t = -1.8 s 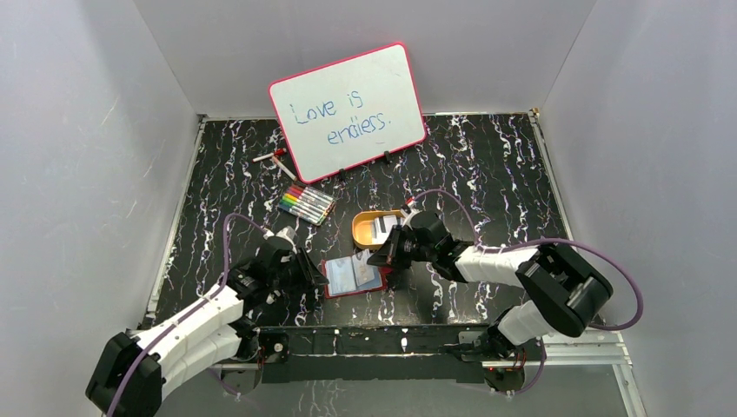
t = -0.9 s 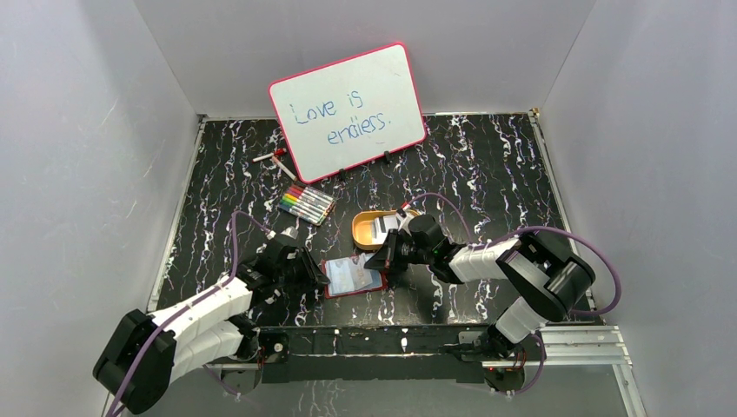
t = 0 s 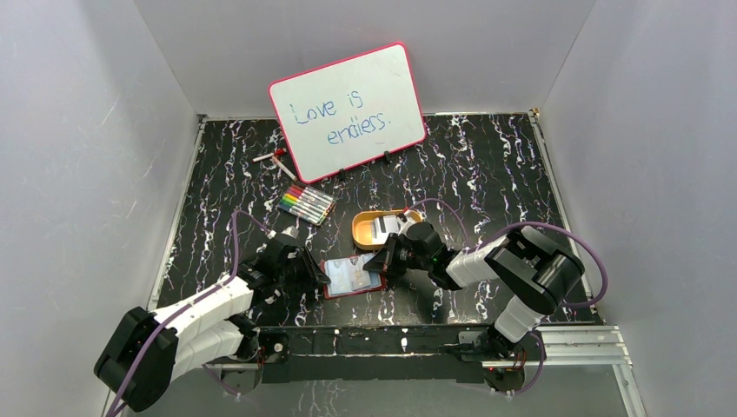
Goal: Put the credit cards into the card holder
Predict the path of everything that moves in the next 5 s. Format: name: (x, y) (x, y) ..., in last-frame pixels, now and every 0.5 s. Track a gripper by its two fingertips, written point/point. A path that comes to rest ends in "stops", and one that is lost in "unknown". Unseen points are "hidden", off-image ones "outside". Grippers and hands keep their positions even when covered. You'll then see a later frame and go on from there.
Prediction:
silver credit card: (359, 272) (357, 273) (352, 275) (350, 277) (346, 277) stops
robot's left gripper: (322, 283)/(329, 280) (324, 283)/(328, 280) (324, 283)/(328, 281) (324, 283)/(328, 281) (324, 283)/(328, 281) (325, 283)/(328, 281) (319, 279)/(324, 276) (317, 270)/(326, 265) stops
robot's right gripper: (364, 266)/(364, 266) (364, 266)/(364, 266) (358, 269)/(358, 269) (357, 275)/(361, 276) (358, 279)/(361, 279) (351, 281)/(352, 282) (353, 275)/(360, 276) (370, 271)/(379, 271) (382, 277)/(385, 277) stops

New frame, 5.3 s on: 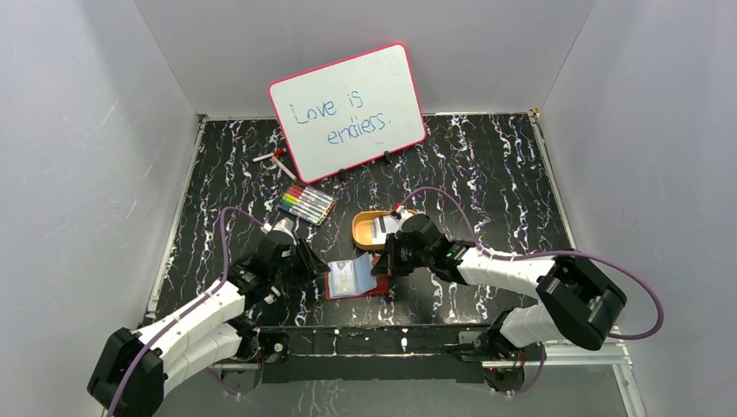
robot's left gripper: (321, 273)/(329, 268) (323, 272)/(332, 268) (332, 267)/(340, 263) (339, 269)/(346, 265) (340, 269)/(347, 265) (340, 269)/(347, 265) (335, 272)/(342, 268) (329, 269)/(339, 264) (331, 262)/(340, 257) (340, 261)/(345, 257) (339, 268)/(341, 267)
robot's right gripper: (372, 271)/(372, 271) (361, 270)/(361, 270) (371, 267)/(377, 267) (378, 275)/(386, 275) (376, 276)/(385, 276) (370, 276)/(375, 276) (361, 273)/(366, 273) (347, 277)/(353, 276) (342, 283)/(348, 281) (339, 283)/(345, 281) (341, 276)/(349, 274)

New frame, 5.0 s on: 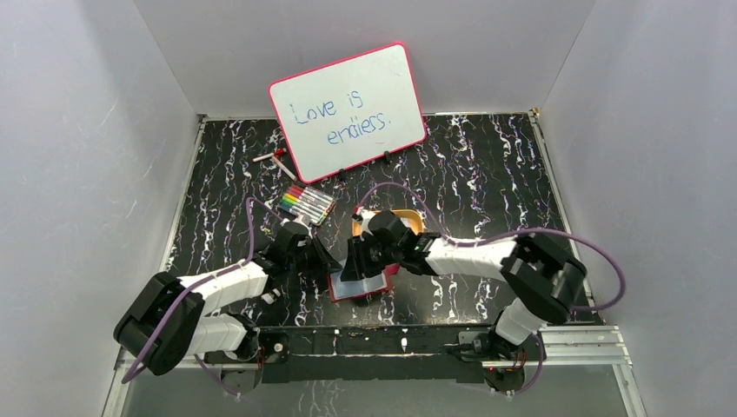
robot's right gripper: (341, 278)/(348, 275) (357, 272)/(370, 266) (347, 283)/(370, 270) (354, 274)/(363, 270) (374, 276)/(382, 273) (359, 261)/(373, 255) (396, 202)/(410, 203) (388, 225)/(408, 225) (392, 227)/(406, 226) (401, 223)/(403, 223) (404, 221)/(404, 221)

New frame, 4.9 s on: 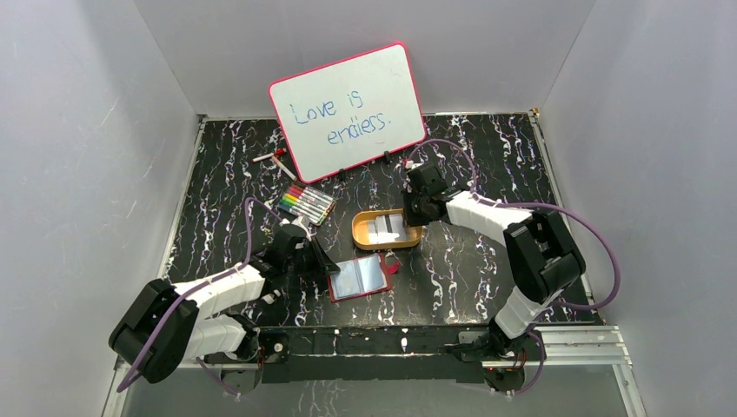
silver credit card with black stripe: (395, 228) (396, 228) (397, 228) (397, 227) (399, 225) (398, 219) (388, 212) (373, 212) (368, 215) (366, 216) (347, 201)
robot's left gripper: (336, 270)/(339, 268) (336, 270)/(339, 268) (336, 270)/(339, 268) (336, 270)/(339, 268) (336, 270)/(339, 268) (333, 268)/(340, 265) (326, 239)/(343, 231) (355, 217)/(364, 213) (365, 211)/(365, 211) (362, 214)/(362, 213) (341, 199)/(342, 197)
robot's right gripper: (404, 224)/(404, 224) (391, 223)/(409, 222) (391, 232)/(410, 231) (399, 227)/(400, 227) (399, 223)/(399, 223) (400, 219)/(400, 219) (395, 208)/(395, 208) (380, 211)/(380, 211) (375, 214)/(375, 214) (375, 216)/(378, 218) (347, 218)/(360, 210)

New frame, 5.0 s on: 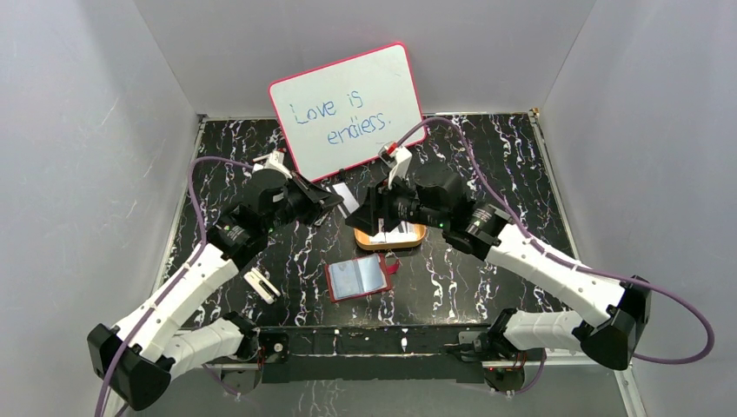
silver credit card with black stripe: (347, 200) (347, 214) (354, 217) (359, 214) (355, 205) (349, 223) (357, 223) (356, 225) (345, 219) (333, 213) (332, 217)
robot's left gripper: (341, 199)/(342, 197) (343, 211)/(344, 211) (353, 212)/(353, 213) (355, 210)/(356, 217) (293, 227)/(296, 229) (329, 241)/(332, 230) (336, 218)/(336, 209) (354, 213)/(354, 211) (355, 218)/(355, 217) (308, 193)/(309, 193) (323, 212)/(323, 212)
robot's right gripper: (347, 218)/(360, 210) (370, 215)/(378, 204) (367, 223)/(366, 217) (360, 222)/(360, 222) (359, 204)/(359, 204) (351, 220)/(351, 220) (366, 217)/(366, 217) (362, 221)/(362, 221) (358, 221)/(358, 220) (340, 246)/(353, 205) (377, 203)/(379, 201)

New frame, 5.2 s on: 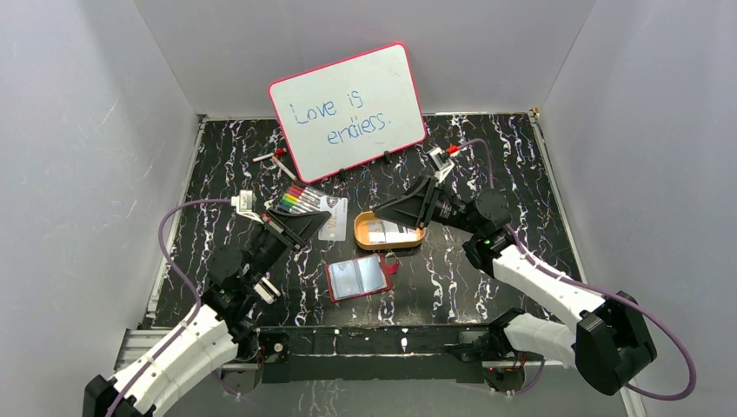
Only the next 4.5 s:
silver credit card with black stripe: (332, 219) (334, 217) (341, 223) (357, 243) (365, 259) (366, 270) stops
robot's left gripper: (329, 211)/(330, 211) (332, 205)/(332, 205) (330, 209)/(330, 209) (311, 228)/(322, 220) (324, 278)/(334, 273) (333, 282)/(336, 280) (331, 284)/(337, 281) (322, 289)/(337, 282) (328, 287)/(337, 283) (329, 286)/(334, 284)
robot's right gripper: (375, 211)/(373, 208) (351, 225)/(352, 224) (341, 222)/(341, 222) (364, 218)/(364, 218) (374, 270)/(374, 270) stops

